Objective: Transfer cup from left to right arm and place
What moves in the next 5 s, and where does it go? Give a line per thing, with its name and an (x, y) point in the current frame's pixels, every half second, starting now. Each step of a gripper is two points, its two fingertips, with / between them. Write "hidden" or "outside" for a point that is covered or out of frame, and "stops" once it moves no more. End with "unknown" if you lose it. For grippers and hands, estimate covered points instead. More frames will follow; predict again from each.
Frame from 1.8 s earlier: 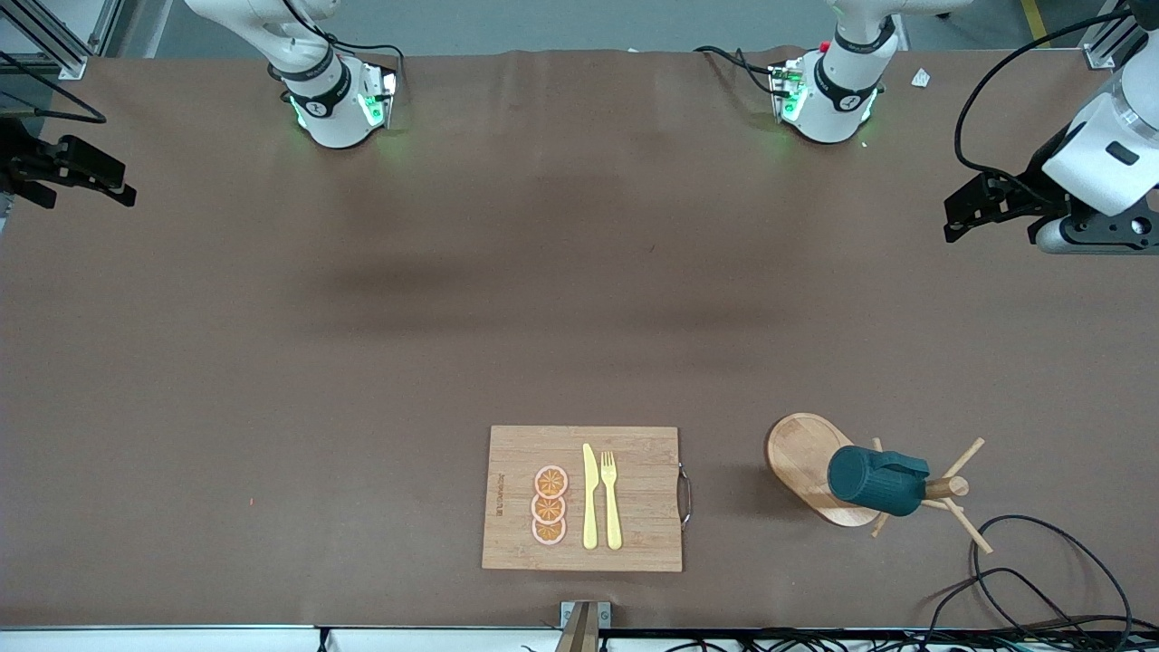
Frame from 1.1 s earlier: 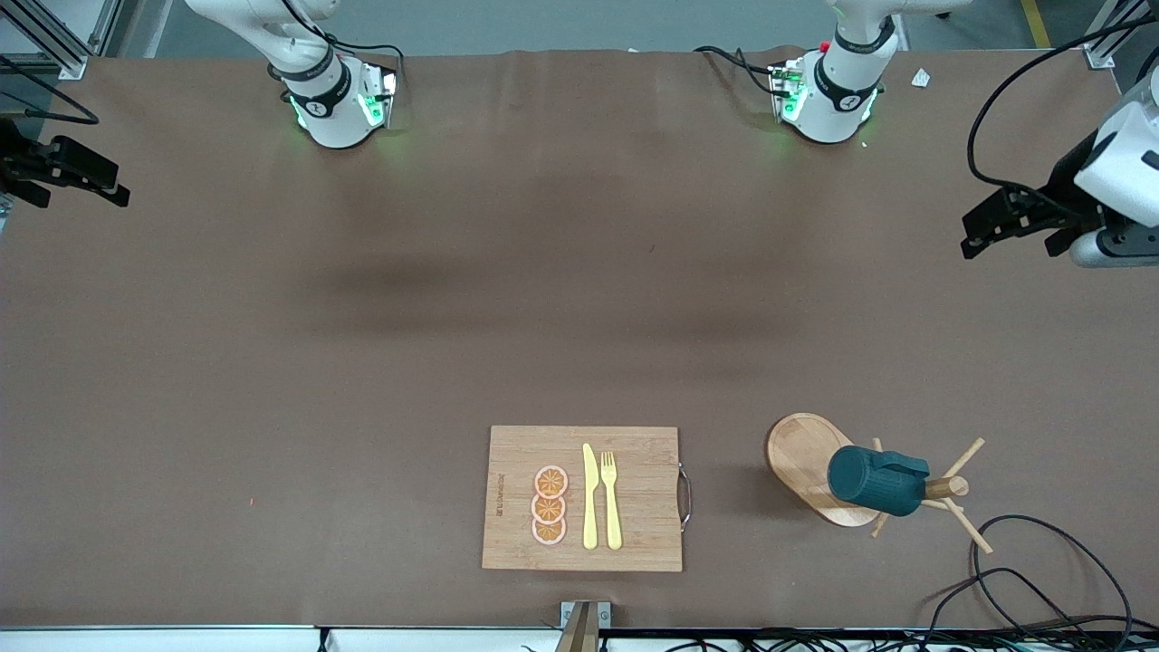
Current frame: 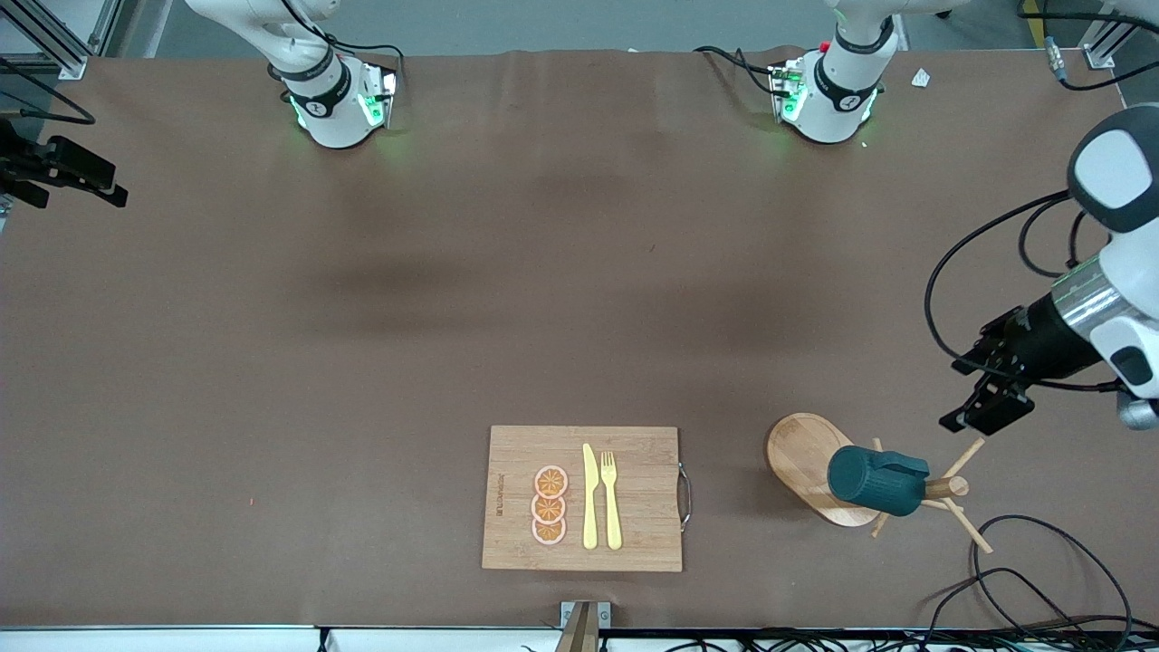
robot's left gripper: (948, 423)/(959, 371) (909, 463)/(907, 406) (914, 489)/(894, 427) (904, 492)/(884, 431) (892, 493)/(875, 433) (886, 494)/(869, 435) (889, 500)/(875, 441) (892, 504)/(876, 446) (888, 511)/(874, 453) (883, 512)/(870, 461) (885, 514)/(872, 464)

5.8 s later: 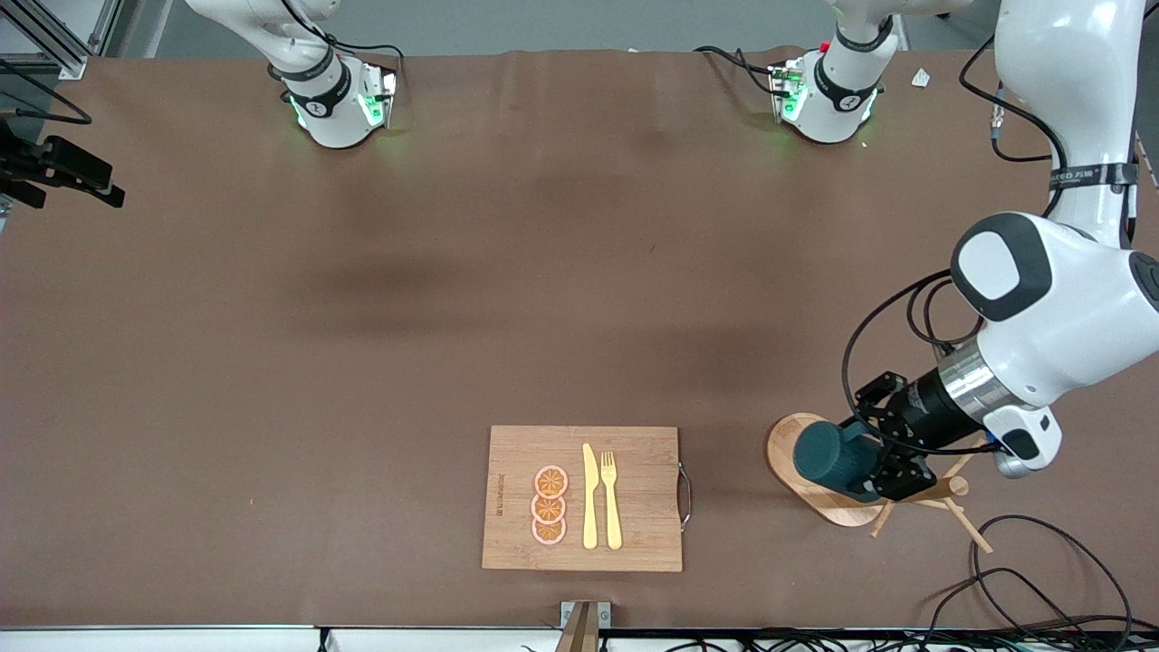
dark teal cup: (842, 458) (741, 413) (640, 368) (583, 339) (548, 320) (530, 319) stops
robot's left gripper: (851, 488)/(840, 435) (737, 439)/(745, 391) (612, 373)/(644, 341) (551, 345)/(590, 326) (524, 318)/(565, 308) (507, 316)/(547, 314) (503, 322)/(544, 324) (512, 319)/(552, 320) (510, 302)/(556, 302) (516, 253)/(559, 244) (533, 220)/(574, 202)
robot's right gripper: (46, 201)/(119, 201) (41, 205)/(115, 204) (37, 204)/(111, 205) (39, 202)/(114, 202) (53, 219)/(125, 220) (98, 284)/(161, 286) (178, 307)/(236, 301) (273, 315)/(328, 314) (363, 311)/(416, 317) (446, 308)/(497, 314) (488, 305)/(536, 307)

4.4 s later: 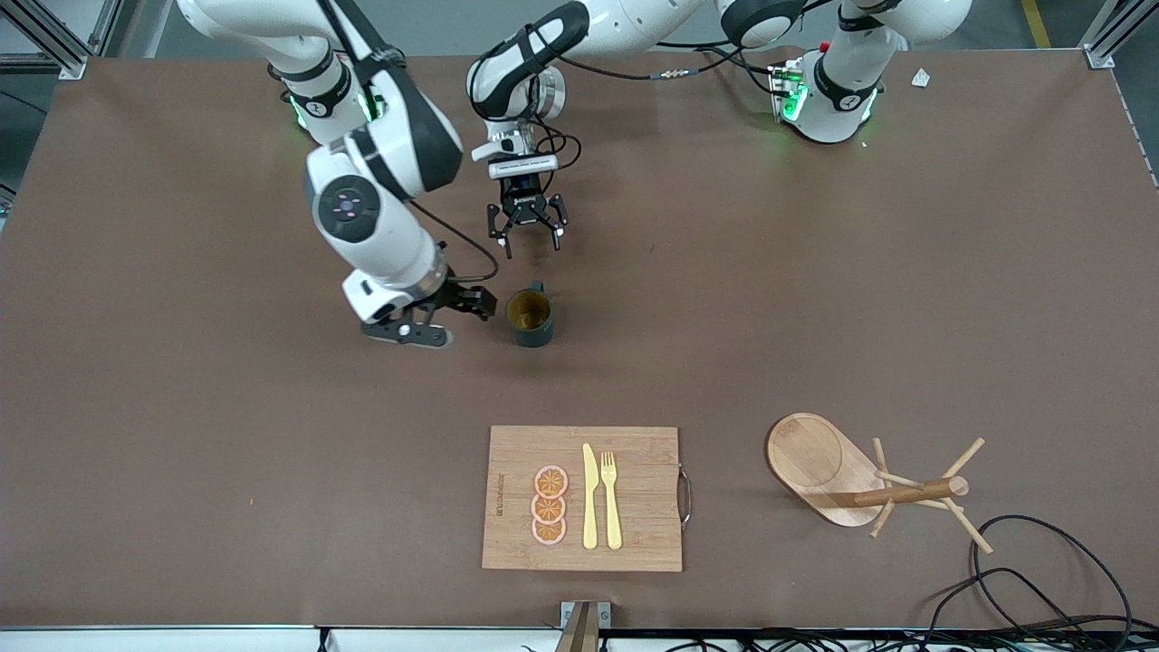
dark teal cup: (531, 317) (531, 317) (531, 317) (527, 319) (520, 324) (513, 332) (511, 335) (511, 335) (512, 330) (483, 324) (405, 334)
robot's left gripper: (512, 257)/(556, 249) (531, 226)/(572, 209) (560, 189)/(599, 165) (589, 149)/(630, 119) (633, 154)/(681, 118) (715, 184)/(774, 146) (807, 221)/(874, 185) (891, 233)/(969, 211) (984, 214)/(1068, 213) (990, 195)/(1071, 198) (963, 198)/(1044, 203)
robot's right gripper: (434, 308)/(485, 315) (484, 307)/(533, 309) (499, 293)/(546, 292) (504, 292)/(543, 292) (494, 299)/(533, 300) (478, 310)/(526, 313) (467, 320)/(515, 322) (471, 325)/(504, 325) (487, 327)/(489, 327) (462, 329)/(464, 328) (385, 349)/(386, 347)

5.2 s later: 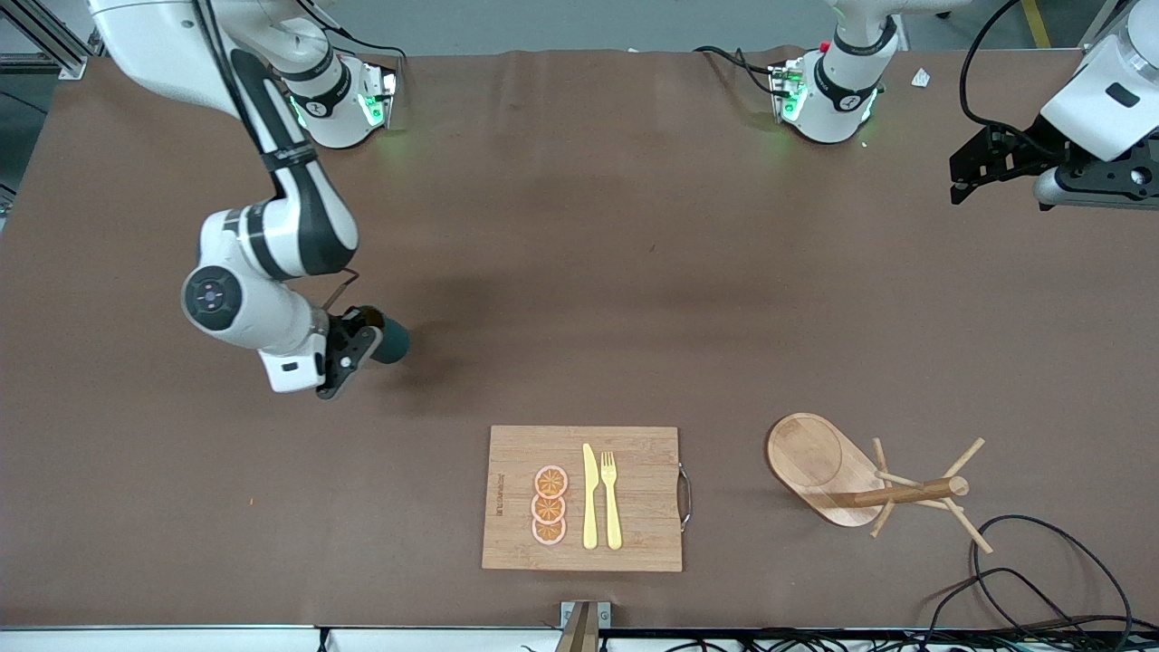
dark teal cup: (379, 337) (303, 334) (258, 338) stops
robot's right gripper: (357, 353)/(358, 351) (280, 353)/(281, 351) (233, 358)/(234, 355) (227, 357)/(228, 355) (235, 355)/(236, 353) (235, 359)/(244, 346) (211, 368)/(238, 326) (189, 383)/(219, 338) (143, 395)/(170, 342) (100, 404)/(134, 345) (94, 395)/(144, 345)

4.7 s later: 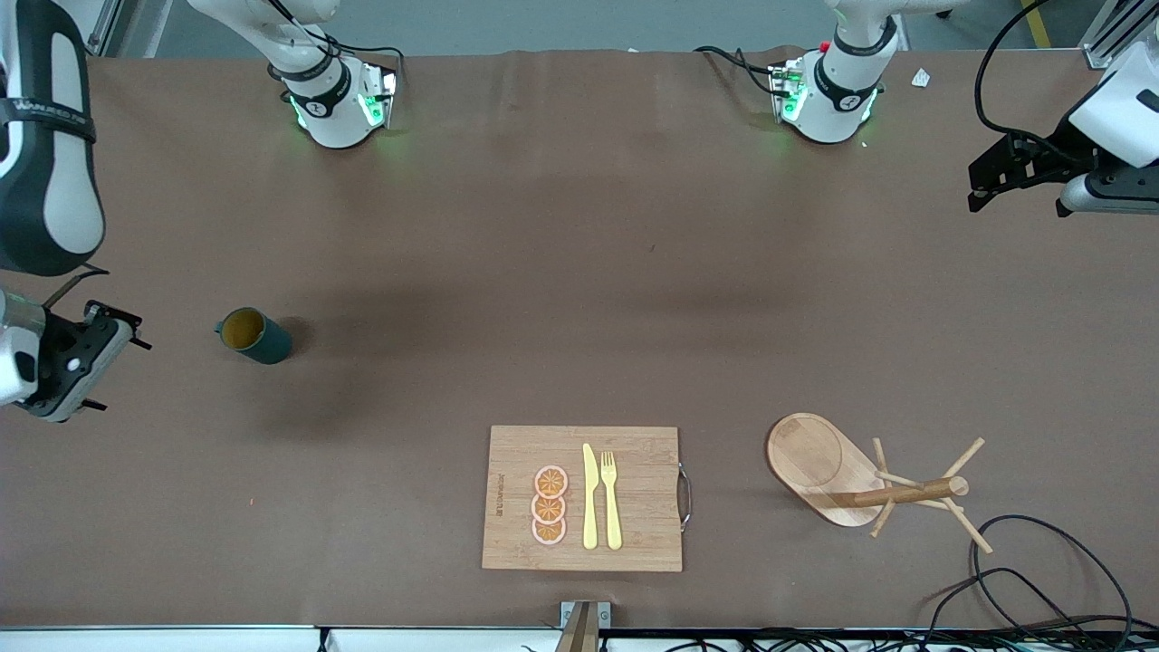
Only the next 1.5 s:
robot's right gripper: (100, 404)/(142, 348) (84, 386)/(139, 340) (79, 328)/(142, 309) (62, 281)/(132, 276)

